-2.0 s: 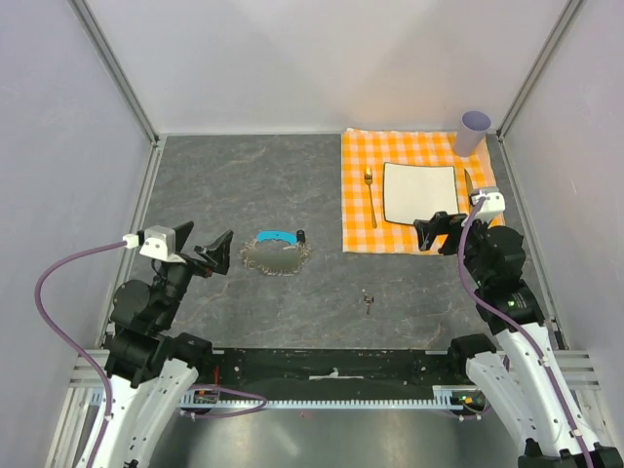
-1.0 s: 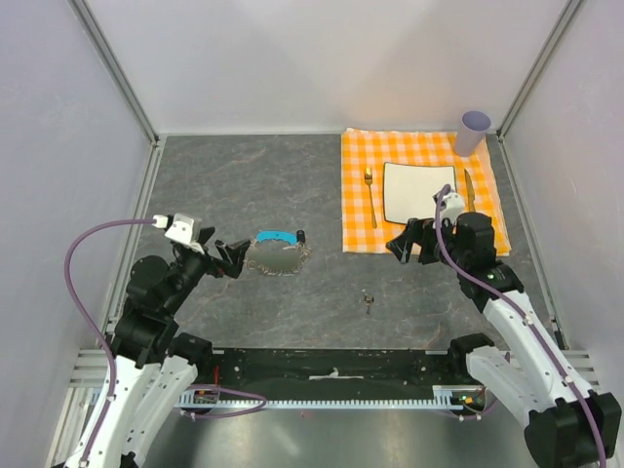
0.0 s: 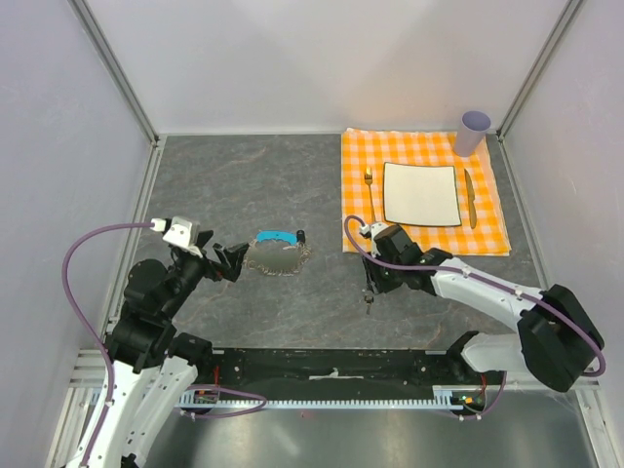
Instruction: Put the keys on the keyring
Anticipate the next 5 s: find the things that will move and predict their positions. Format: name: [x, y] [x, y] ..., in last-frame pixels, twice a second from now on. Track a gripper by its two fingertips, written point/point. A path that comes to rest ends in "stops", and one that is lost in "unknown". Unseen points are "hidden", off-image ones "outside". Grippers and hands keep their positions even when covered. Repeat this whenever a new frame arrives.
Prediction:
small metal key: [368, 301] [368, 301] [368, 301] [368, 301] [368, 301] [365, 287] [339, 268] [338, 267] hidden hidden hidden
robot's left gripper: [214, 231]/[246, 242] [213, 231]/[246, 242] [214, 232]/[246, 243] [214, 232]/[246, 243] [214, 232]/[246, 243] [219, 232]/[250, 245] [257, 236]/[278, 259] [272, 227]/[290, 248] [279, 234]/[303, 245] [285, 254]/[306, 266] [279, 251]/[295, 264]
robot's right gripper: [369, 287]/[376, 284] [365, 295]/[371, 292] [363, 294]/[368, 291] [366, 296]/[370, 295] [368, 296]/[368, 296] [361, 282]/[361, 282] [340, 262]/[340, 262] [339, 263]/[339, 263] [364, 248]/[364, 248] [370, 245]/[370, 245] [371, 245]/[371, 245]

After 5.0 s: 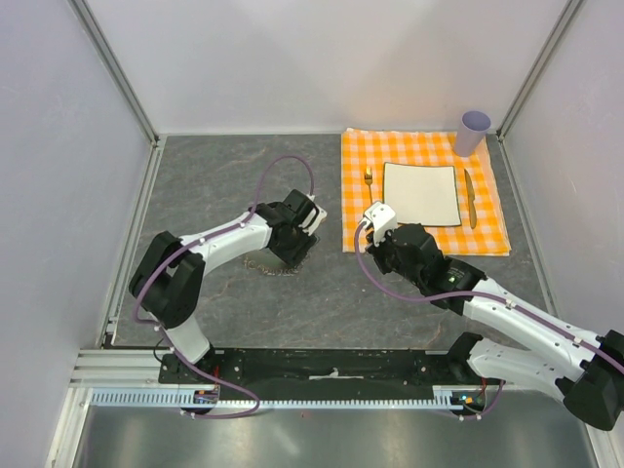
large keyring with blue handle: [276, 253] [276, 253] [276, 253] [276, 253] [276, 253] [278, 253] [278, 253] [275, 252] [302, 248] [301, 267] [318, 276]
small metal key: hidden hidden hidden hidden hidden hidden hidden hidden [360, 254] [348, 257] [338, 264]
robot's left gripper: [279, 251]/[295, 264] [280, 253]/[295, 266] [281, 255]/[292, 270] [295, 255]/[301, 263] [295, 259]/[301, 265] [304, 261]/[306, 264] [306, 254]/[306, 254] [301, 247]/[301, 247] [298, 229]/[298, 229] [299, 245]/[299, 245] [312, 258]/[312, 258]
robot's right gripper: [371, 245]/[371, 245] [371, 245]/[371, 245] [371, 245]/[371, 245] [371, 244]/[371, 244] [371, 244]/[371, 244] [371, 245]/[371, 245] [371, 245]/[371, 245] [371, 245]/[371, 245] [365, 249]/[365, 249] [352, 253]/[352, 253] [340, 263]/[340, 263]

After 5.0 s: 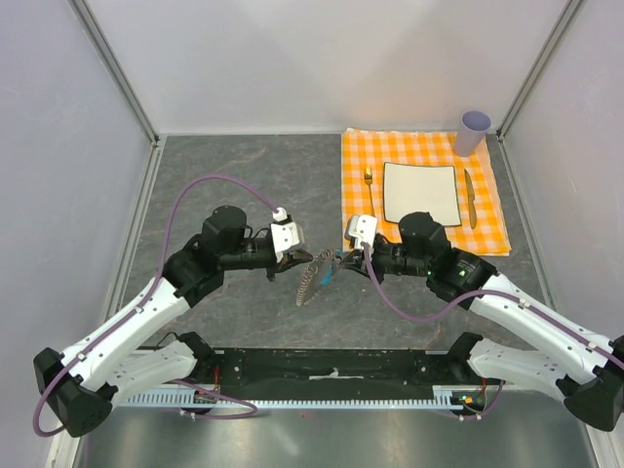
large keyring with blue handle: [318, 276] [330, 277] [327, 278] [322, 278] [328, 277] [328, 280] [320, 279] [326, 281] [328, 287] stops
robot's left gripper: [313, 258]/[313, 258] [320, 260]/[320, 260] [322, 263]/[322, 263] [322, 262]/[322, 262] [322, 262]/[322, 262] [322, 262]/[322, 262] [322, 262]/[322, 262] [324, 265]/[324, 265] [325, 269]/[325, 269] stops

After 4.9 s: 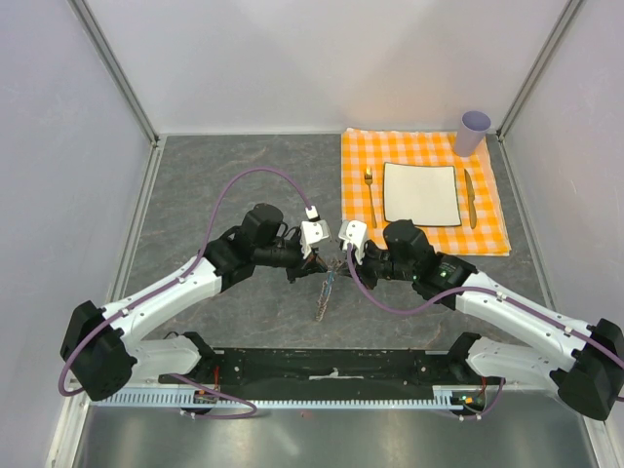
robot's left gripper: [327, 269]/[327, 269] [328, 269]/[328, 269] [328, 269]/[328, 269] [328, 269]/[328, 269] [328, 270]/[328, 270] [329, 271]/[329, 271] [330, 274]/[330, 274] [332, 278]/[332, 278] [334, 281]/[334, 281] stops

